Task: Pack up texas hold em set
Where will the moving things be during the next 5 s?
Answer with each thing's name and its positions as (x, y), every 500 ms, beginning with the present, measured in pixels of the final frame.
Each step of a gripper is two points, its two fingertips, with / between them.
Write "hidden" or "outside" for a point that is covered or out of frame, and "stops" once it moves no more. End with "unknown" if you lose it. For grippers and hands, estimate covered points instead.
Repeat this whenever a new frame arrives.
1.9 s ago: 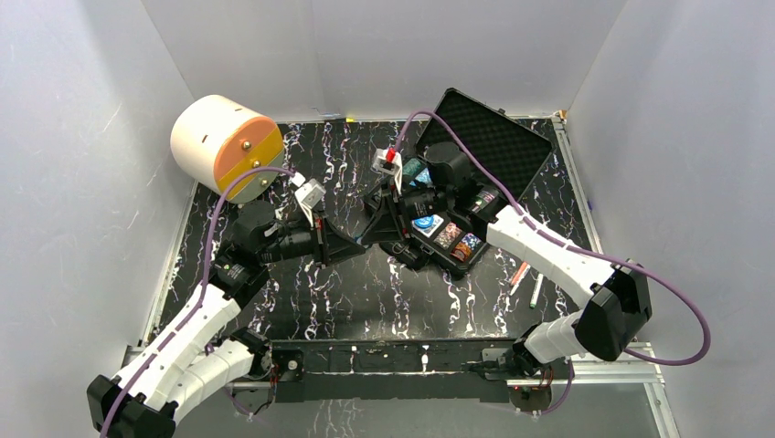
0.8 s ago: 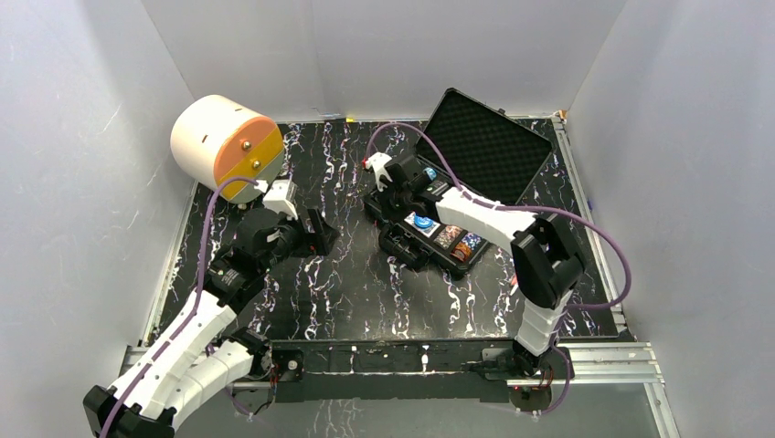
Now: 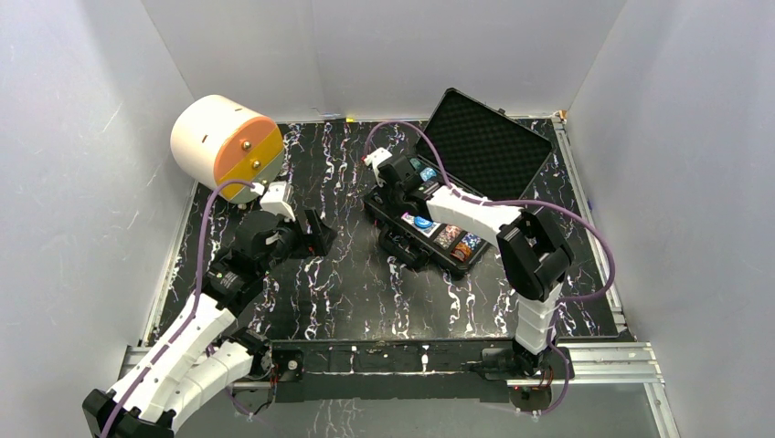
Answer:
green poker chip: hidden hidden (317, 233) hidden hidden hidden hidden hidden hidden (344, 219) (346, 198)
robot's left gripper: (307, 231)/(335, 232) (305, 233)/(333, 233) (263, 214)/(296, 203) (239, 206)/(274, 190) (242, 207)/(277, 192) (251, 214)/(287, 200) (283, 244)/(309, 226) (324, 229)/(340, 217) (343, 219)/(343, 219) (342, 204)/(342, 204) (343, 190)/(343, 190)
robot's right gripper: (394, 203)/(394, 203) (384, 207)/(395, 200) (346, 206)/(367, 193) (309, 233)/(330, 215) (309, 242)/(326, 226) (318, 240)/(328, 231) (339, 221)/(351, 211) (342, 225)/(351, 212) (340, 230)/(350, 214) (361, 196)/(374, 196) (352, 190)/(353, 194)

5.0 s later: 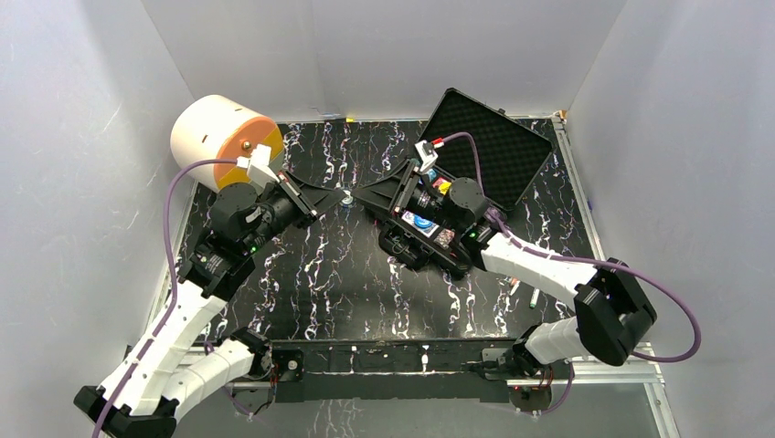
green poker chip: (346, 198) (353, 193) hidden hidden hidden hidden (380, 196) stops
robot's left gripper: (342, 192)/(342, 192) (343, 188)/(343, 188) (285, 209)/(308, 195) (256, 211)/(286, 196) (260, 212)/(291, 196) (270, 213)/(300, 198) (277, 213)/(309, 201) (291, 208)/(322, 200) (311, 209)/(340, 201) (319, 212)/(346, 204) (317, 212)/(345, 205)
robot's right gripper: (352, 190)/(354, 195) (350, 192)/(350, 192) (364, 183)/(364, 183) (376, 195)/(376, 195) (378, 193)/(378, 193) (377, 196)/(384, 189) (414, 142)/(440, 133) (508, 151)/(541, 159) (532, 156)/(561, 173) (528, 153)/(554, 166) (524, 155)/(542, 164)

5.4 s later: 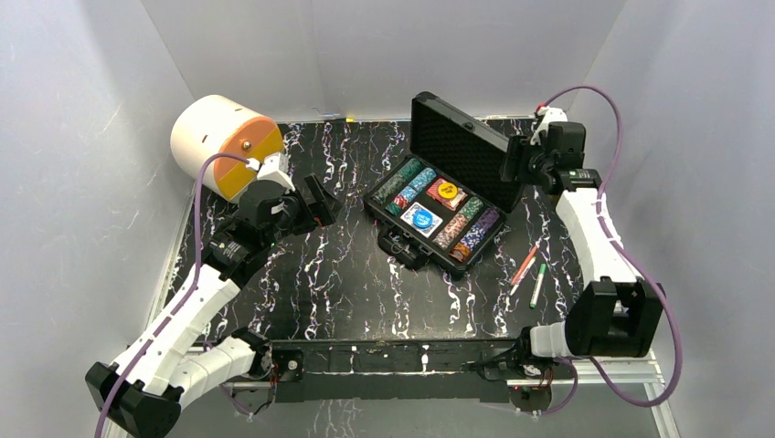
black poker case: (447, 186) (430, 202) (426, 213) stops
robot's left gripper: (311, 211)/(341, 203) (312, 212)/(342, 205) (323, 215)/(352, 207) (350, 241)/(374, 229) (367, 247)/(387, 234) (377, 252)/(396, 239) (391, 240)/(403, 229) (399, 234)/(405, 230) (394, 234)/(401, 230) (384, 242)/(389, 240) (389, 242)/(390, 241)
robot's right gripper: (500, 167)/(529, 169) (477, 204)/(509, 205) (461, 208)/(485, 206) (425, 216)/(450, 213) (419, 224)/(441, 219) (414, 219)/(436, 215) (412, 217)/(433, 214) (411, 216)/(432, 213) (411, 215)/(431, 212) (412, 212)/(434, 210) (443, 186)/(471, 187)

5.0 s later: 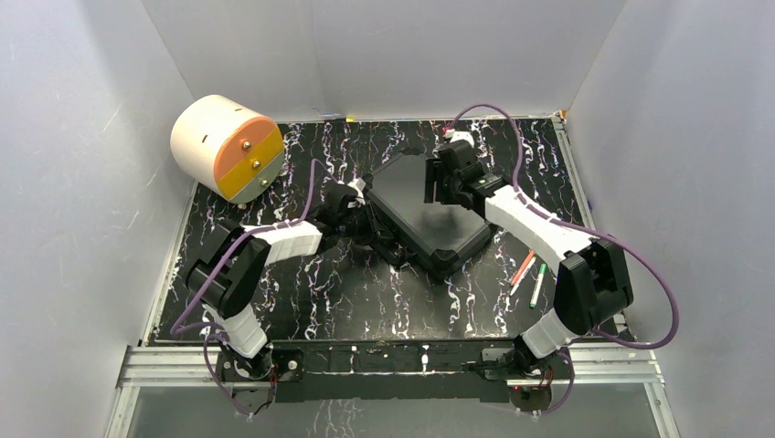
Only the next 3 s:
robot's left gripper: (391, 237)/(392, 236) (389, 242)/(389, 242) (392, 243)/(392, 243) (393, 243)/(393, 243) (380, 234)/(388, 231) (307, 213)/(343, 210) (214, 188)/(260, 183)
robot's right gripper: (428, 193)/(455, 193) (456, 188)/(483, 190) (449, 193)/(476, 195) (448, 193)/(473, 195) (457, 181)/(485, 187) (506, 185)/(540, 197) (556, 198)/(593, 216)

